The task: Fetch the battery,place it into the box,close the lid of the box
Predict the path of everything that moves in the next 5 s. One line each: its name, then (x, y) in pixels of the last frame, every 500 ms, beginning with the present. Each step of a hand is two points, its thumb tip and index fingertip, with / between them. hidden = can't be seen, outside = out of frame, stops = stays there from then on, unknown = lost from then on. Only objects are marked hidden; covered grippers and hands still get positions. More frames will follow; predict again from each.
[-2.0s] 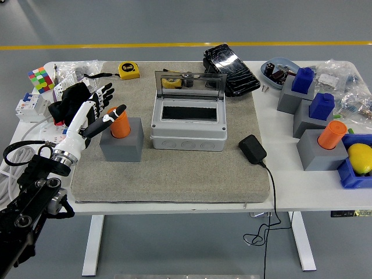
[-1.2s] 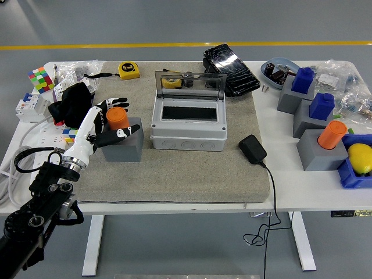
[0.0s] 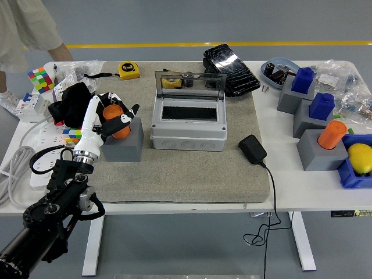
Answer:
orange cylindrical battery: (117, 121) (118, 118) (163, 97) (201, 104) (199, 109) (194, 109) (194, 111) (186, 116) (181, 117) stops
left robot hand: (138, 105)/(126, 109) (139, 98)/(128, 105) (192, 96)/(181, 94) (223, 114)/(219, 100) (216, 123)/(216, 107) (211, 124)/(213, 105) (210, 128)/(216, 102) (210, 131)/(228, 95) (230, 121)/(242, 77) (217, 113)/(214, 70) (216, 119)/(210, 78)
human hand on the left: outside (12, 18)/(10, 26) (54, 44)/(53, 51) (75, 48)/(73, 53) (99, 35)/(96, 39) (97, 38)/(94, 41) (94, 41)/(91, 45) (96, 43)/(94, 47) stops
human hand on the right: outside outside outside (172, 29)/(181, 38) (176, 74)/(183, 84) (175, 76)/(182, 88) stops

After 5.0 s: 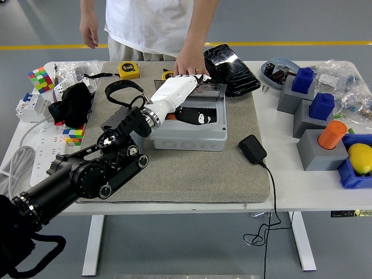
transparent hinged box lid: (190, 90) (189, 96) (189, 109) stops
left robot hand: (216, 119)/(210, 78) (220, 135)/(220, 98) (217, 148)/(215, 111) (193, 110)/(183, 77) (137, 82)/(131, 66) (101, 74)/(89, 63) (90, 70)/(78, 60) (88, 74)/(77, 64) (87, 74)/(77, 66) stops
right robot hand: outside outside outside outside outside outside (363, 278)/(362, 273) (364, 278)/(364, 276) (368, 278)/(367, 274) (367, 278)/(367, 276) (369, 278)/(369, 277)
human hand on the left: (97, 44)/(94, 48) (102, 38)/(99, 42) (93, 11)/(89, 17) outside outside outside outside outside outside outside outside
human hand on the right: (176, 79)/(182, 91) (176, 80)/(182, 91) (174, 81)/(182, 91) (31, 31)/(38, 35) outside outside outside outside outside outside outside

